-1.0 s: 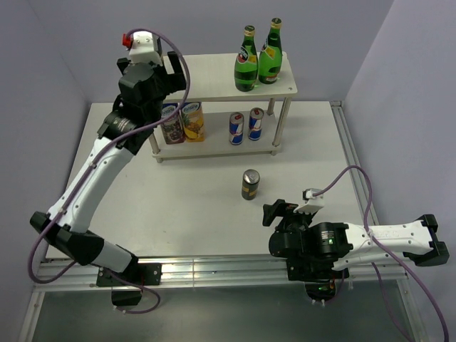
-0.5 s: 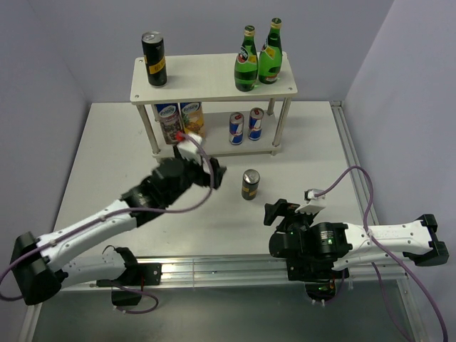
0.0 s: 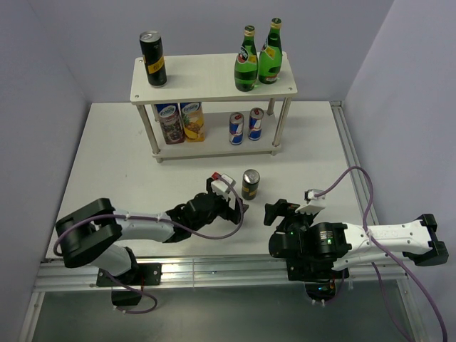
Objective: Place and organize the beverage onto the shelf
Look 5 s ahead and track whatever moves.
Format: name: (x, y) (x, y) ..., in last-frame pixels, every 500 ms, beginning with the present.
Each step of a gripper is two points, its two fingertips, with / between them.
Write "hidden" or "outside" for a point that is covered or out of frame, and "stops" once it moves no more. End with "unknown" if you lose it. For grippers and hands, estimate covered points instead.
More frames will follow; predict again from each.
black and yellow can: (250, 185) (251, 184) (256, 184) (254, 180) hidden (196, 78) (189, 68) (182, 62) (177, 59) stops
robot's left gripper: (230, 192)/(248, 205) (242, 186)/(261, 198) (249, 182)/(266, 191) (250, 177)/(263, 184) (228, 136)/(245, 141) (188, 81)/(207, 83) (181, 69)/(200, 69) (173, 65)/(192, 64) (168, 66)/(195, 66) (170, 74)/(198, 74) (174, 94)/(203, 95)

